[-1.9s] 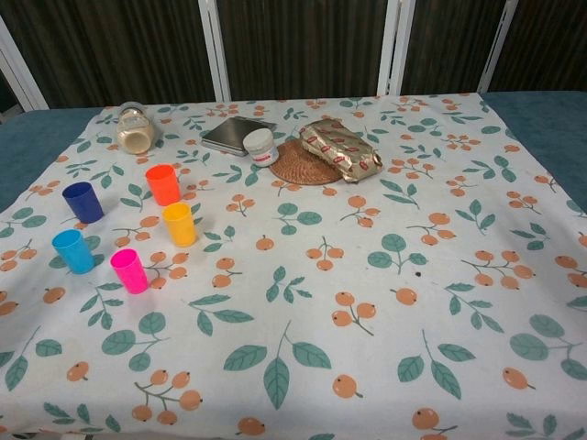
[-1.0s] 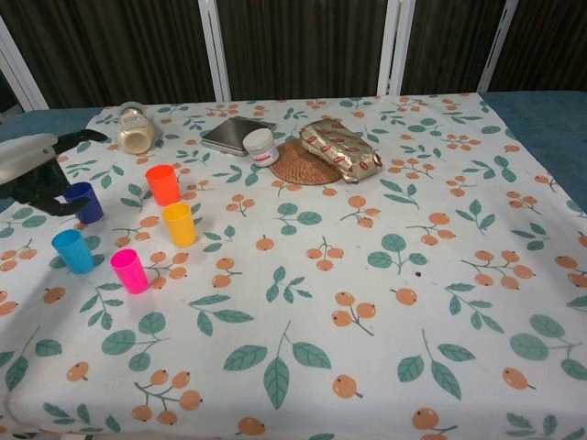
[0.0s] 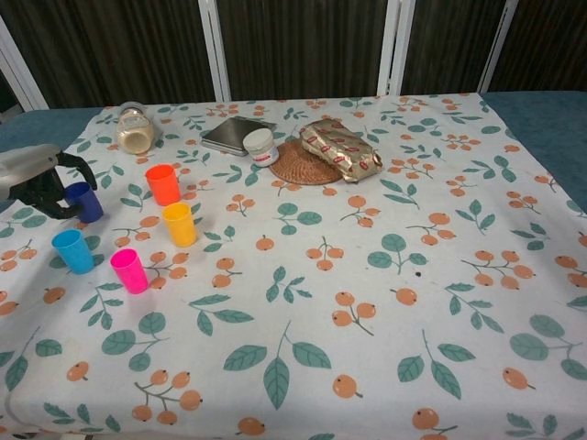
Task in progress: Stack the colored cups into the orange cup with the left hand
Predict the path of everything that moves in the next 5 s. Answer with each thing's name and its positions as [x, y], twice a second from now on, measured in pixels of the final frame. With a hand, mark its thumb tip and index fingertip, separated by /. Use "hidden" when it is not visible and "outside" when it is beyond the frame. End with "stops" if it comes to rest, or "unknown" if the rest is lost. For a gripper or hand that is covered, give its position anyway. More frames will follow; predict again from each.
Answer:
dark blue cup: [84, 203] [134, 164] [160, 145] [155, 159] [161, 177] [163, 183] stops
yellow cup: [180, 225] [180, 225] [180, 225] [180, 225] [180, 225] [180, 225] [180, 225] [179, 223] [171, 173] [148, 153] [160, 175]
five-fingered robot hand: [82, 207]/[95, 188] [132, 170]/[145, 150] [159, 151]/[171, 131] [155, 165]/[166, 147] [167, 176]/[182, 132] [177, 209]/[198, 149] [174, 233]/[195, 191] [175, 232]/[188, 204] [170, 180]/[177, 154] [149, 159]/[152, 133] [148, 171]/[155, 128]

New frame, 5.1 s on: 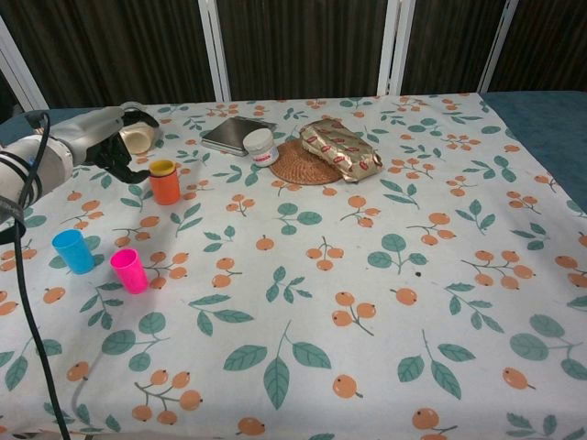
light blue cup: [73, 251] [73, 251] [73, 251] [72, 252] [87, 202] [144, 136] [150, 158] [162, 181] stops
five-fingered robot hand: [150, 172]/[158, 126] [138, 193]/[157, 126] [80, 248]/[106, 186] [69, 262]/[83, 240] [86, 212]/[97, 190] [146, 144]/[149, 119] [150, 165]/[153, 141] [162, 169]/[169, 110] [104, 247]/[132, 168] [110, 294]/[135, 216] [127, 286]/[144, 256]

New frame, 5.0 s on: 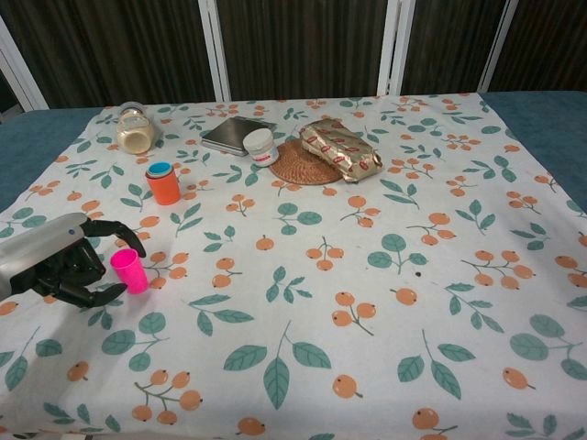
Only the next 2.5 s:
pink cup: [129, 271] [129, 250] [140, 131] [152, 153] [155, 169] [162, 180]
five-fingered robot hand: [127, 286]/[144, 256] [130, 260]/[141, 240] [145, 138]/[150, 121] [155, 161]/[158, 142] [147, 176]/[152, 145] [115, 185]/[130, 111]

